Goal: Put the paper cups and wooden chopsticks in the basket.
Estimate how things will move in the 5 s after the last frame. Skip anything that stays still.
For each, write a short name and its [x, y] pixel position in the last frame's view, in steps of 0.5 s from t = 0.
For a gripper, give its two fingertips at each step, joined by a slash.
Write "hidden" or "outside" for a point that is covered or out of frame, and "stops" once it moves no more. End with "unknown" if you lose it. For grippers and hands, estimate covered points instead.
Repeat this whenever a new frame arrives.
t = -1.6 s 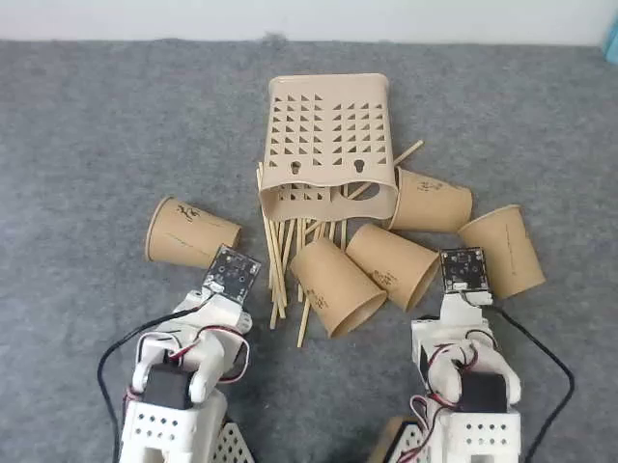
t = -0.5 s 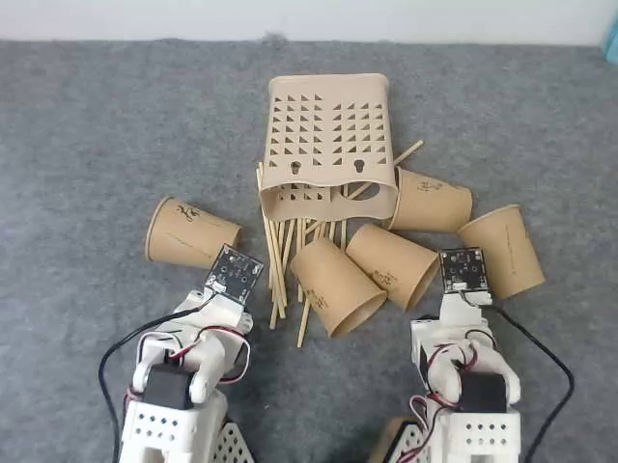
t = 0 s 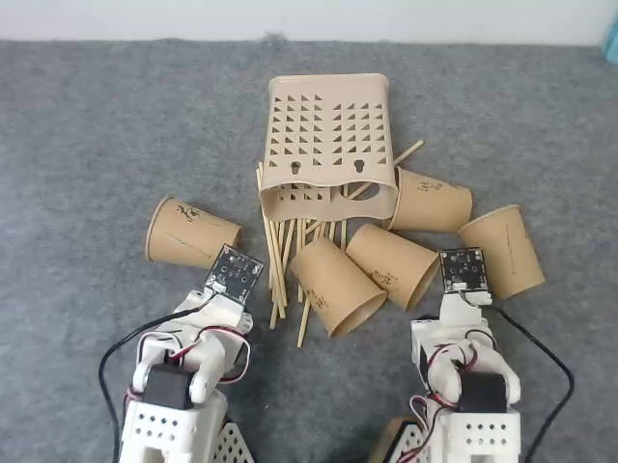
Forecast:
beige plastic basket: [329, 148] [329, 148] [329, 148] [329, 148] [329, 148] [329, 145] [329, 140] [329, 134] [325, 116] [283, 128] [174, 126]
brown paper cup: [191, 236] [191, 236] [191, 236] [191, 236] [191, 236] [191, 236] [191, 236] [191, 236] [191, 236] [191, 236] [188, 249]
left gripper: [220, 340]/[230, 342] [206, 333]/[217, 336] [191, 327]/[203, 329] [199, 292]/[222, 294] [222, 239]/[263, 242] [239, 202]/[284, 205] [249, 190]/[277, 192] [259, 177]/[270, 179] [253, 121]/[263, 123] [207, 99]/[214, 96] [118, 104]/[125, 98]
right gripper: [452, 323]/[421, 318] [462, 312]/[431, 307] [471, 301]/[442, 295] [475, 297]/[446, 291] stops

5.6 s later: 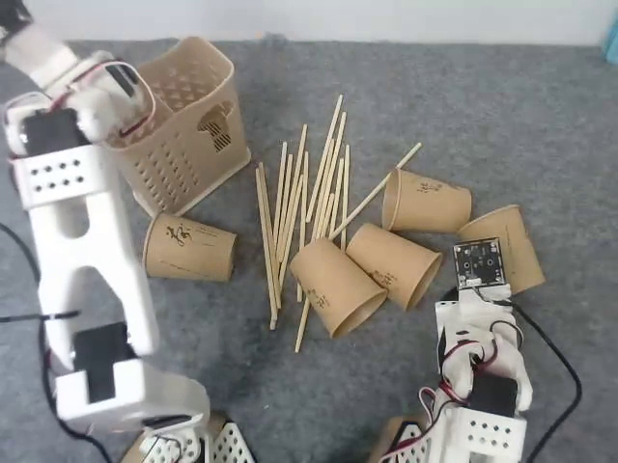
beige plastic basket: [174, 126] [174, 126] [173, 127] [163, 137] [163, 131] [156, 122] stops
brown paper cup: [187, 249] [187, 249] [187, 249] [187, 249] [187, 249] [187, 249] [188, 247] [191, 239] [194, 233] [192, 237] [191, 238]
left gripper: [112, 123]/[119, 118] [96, 140]/[110, 129] [98, 135]/[110, 126] [89, 128]/[98, 126] [88, 123]/[105, 120] [68, 103]/[120, 93] [53, 114]/[114, 99] [85, 218]/[141, 199] [112, 302]/[163, 279] stops
right gripper: [473, 298]/[447, 291] [473, 298]/[447, 291] [473, 298]/[447, 291] [473, 298]/[447, 291] [473, 298]/[447, 291] [473, 298]/[447, 291] [476, 297]/[449, 291] [488, 295]/[462, 288] [504, 279]/[476, 273] [530, 215]/[498, 208] [533, 197]/[501, 190]

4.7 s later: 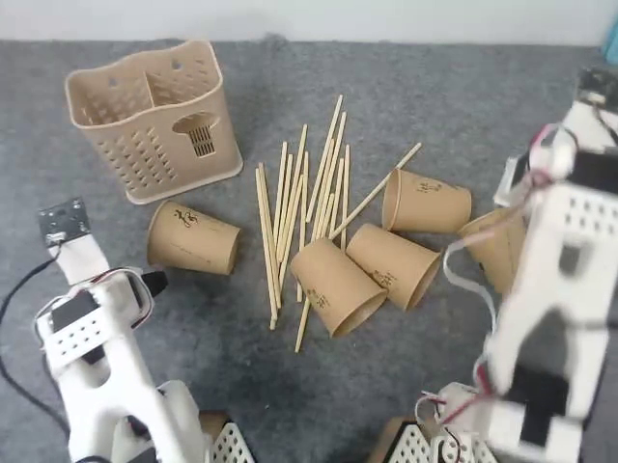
brown paper cup: [503, 251] [503, 251] [501, 251] [489, 270] [488, 268] [457, 214] [347, 106] [239, 61] [177, 41] [177, 56] [181, 67]
brown paper cup: [337, 287] [337, 287] [337, 287] [337, 287] [319, 304] [313, 310] stops
right gripper: [543, 185]/[508, 177] [525, 208]/[495, 200] [514, 214]/[486, 206] [512, 242]/[491, 236] [527, 243]/[514, 240] [495, 192]/[485, 189] [392, 96]/[381, 95] [281, 46]/[270, 48] [217, 21]/[206, 25] [217, 35]/[205, 40] [230, 51]/[212, 56]

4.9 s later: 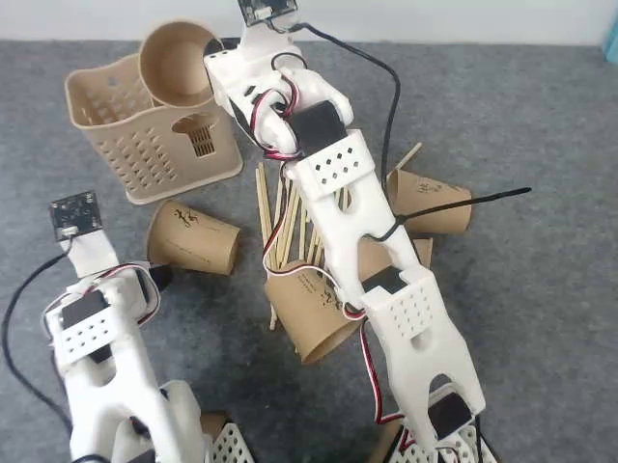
brown paper cup: [182, 68] [178, 67] [173, 67] [171, 66] [180, 84] [182, 89] stops
brown paper cup: [191, 238] [191, 238] [191, 238] [191, 238] [191, 238] [191, 238] [191, 238] [191, 238] [191, 238] [198, 243] [216, 262]
left gripper: [122, 292]/[174, 273] [122, 292]/[174, 273] [122, 292]/[174, 273] [122, 292]/[174, 273] [122, 292]/[174, 273] [113, 278]/[169, 259] [103, 260]/[162, 241] [112, 241]/[176, 226] [134, 225]/[193, 215] [158, 218]/[205, 214] [188, 230]/[214, 231]
right gripper: [224, 45]/[210, 49] [248, 66]/[219, 74] [241, 95]/[209, 109] [204, 96]/[179, 110] [205, 94]/[178, 107] [299, 134]/[270, 143] [414, 184]/[382, 187] [502, 257]/[471, 253] [515, 311]/[486, 303] [522, 344]/[496, 333] [522, 342]/[496, 333]

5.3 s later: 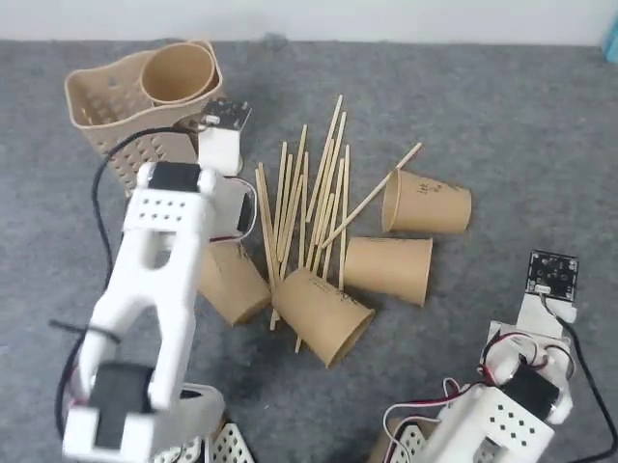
brown paper cup: [228, 279] [227, 278] [227, 278] [226, 278] [226, 282] [225, 286] [228, 293] [235, 303] [242, 313] [254, 330] [262, 355]
brown paper cup: [323, 316] [323, 316] [323, 316] [323, 316] [323, 317] [323, 317] [325, 319] [329, 323] [333, 327] [340, 339] [341, 368]
left gripper: [209, 244]/[226, 245] [206, 242]/[225, 248] [203, 240]/[223, 250] [200, 237]/[222, 253] [197, 240]/[218, 256] [193, 243]/[214, 260] [193, 250]/[212, 266] [199, 263]/[212, 274] [205, 276]/[212, 283] [235, 291]/[241, 299] [255, 332]/[259, 341]

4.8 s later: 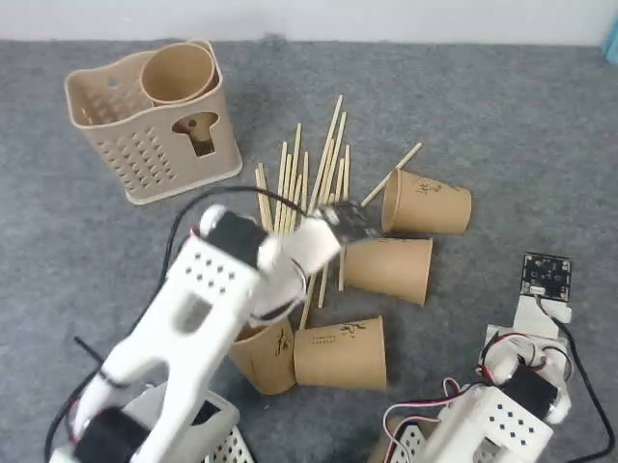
brown paper cup: [261, 347] [264, 367] [261, 370] [259, 372] [273, 368] [279, 344] [249, 262] [222, 172] [158, 74] [159, 20] [159, 33]
brown paper cup: [342, 354] [340, 390] [340, 396] [341, 402] [351, 402] [358, 404] stops
left gripper: [251, 317]/[256, 326] [261, 355]/[263, 365] [259, 355]/[261, 365] [257, 355]/[259, 365] [258, 347]/[261, 357] [253, 325]/[257, 333] [216, 251]/[223, 256] [183, 177]/[192, 178] [106, 92]/[116, 83] [109, 27]/[118, 19] [122, 33]/[131, 25]

